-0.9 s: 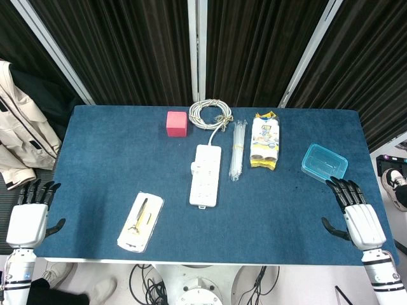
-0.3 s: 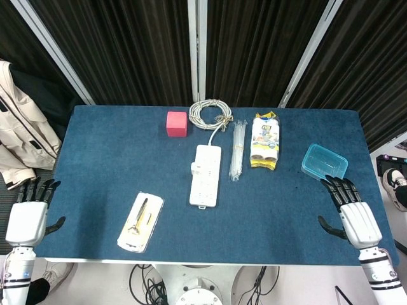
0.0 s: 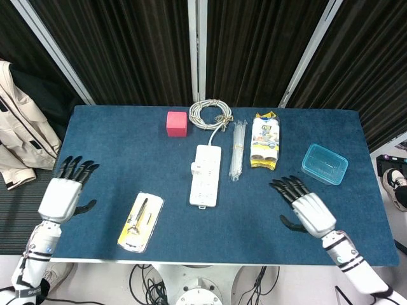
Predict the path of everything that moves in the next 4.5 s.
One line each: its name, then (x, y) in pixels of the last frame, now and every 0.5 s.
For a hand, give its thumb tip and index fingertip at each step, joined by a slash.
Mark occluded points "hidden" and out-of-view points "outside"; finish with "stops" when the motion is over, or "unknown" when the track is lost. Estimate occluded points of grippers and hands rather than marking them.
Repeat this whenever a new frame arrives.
white charger plug: (197, 168) (197, 168) (197, 168) hidden hidden hidden hidden (195, 164) (185, 160) (166, 169)
left robot hand: (95, 201)/(99, 165) (154, 190)/(169, 163) (198, 184)/(214, 166) (198, 179)/(209, 169) (201, 175)/(205, 170) (200, 173)/(204, 170) (198, 171)/(202, 167) (195, 168)/(198, 163) (185, 165)/(191, 157) (166, 172)/(182, 146)
right robot hand: (280, 216)/(270, 184) (237, 219)/(219, 193) (218, 221)/(198, 198) (216, 220)/(197, 197) (215, 220)/(196, 196) (214, 220)/(195, 196) (214, 220)/(195, 197) (214, 220)/(195, 197) (213, 221)/(195, 198) (216, 217)/(198, 191)

